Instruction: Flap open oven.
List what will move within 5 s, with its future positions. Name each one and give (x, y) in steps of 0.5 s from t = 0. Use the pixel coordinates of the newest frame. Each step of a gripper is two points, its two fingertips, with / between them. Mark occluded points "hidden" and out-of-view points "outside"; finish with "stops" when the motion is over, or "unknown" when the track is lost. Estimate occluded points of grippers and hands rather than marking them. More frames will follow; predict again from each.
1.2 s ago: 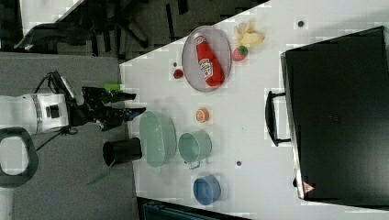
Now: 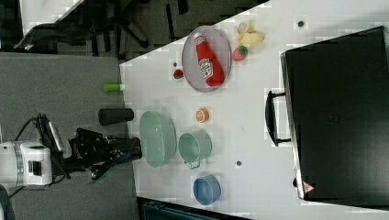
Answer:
blue oven door with black handle: (290, 116) (290, 116) (290, 116) (290, 116) (290, 116) (290, 116) (289, 116) (286, 116) (281, 116) (276, 116) (275, 115)
robot gripper: (134, 144)/(140, 151) (163, 138)/(169, 144) (191, 133)/(197, 137) (222, 129)/(227, 133) (256, 129)/(260, 132) (285, 128)/(287, 130) (286, 126)/(288, 128) (283, 123)/(284, 125) (273, 121)/(274, 123) (262, 119)/(263, 121) (260, 119)/(261, 121)

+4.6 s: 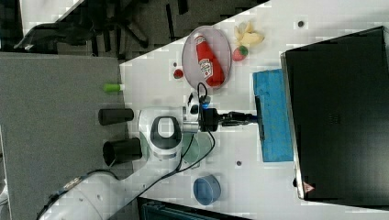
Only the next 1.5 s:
robot gripper: (259, 119)/(260, 120) (260, 120)/(261, 121) (248, 115)/(249, 117) (225, 106)/(227, 108)

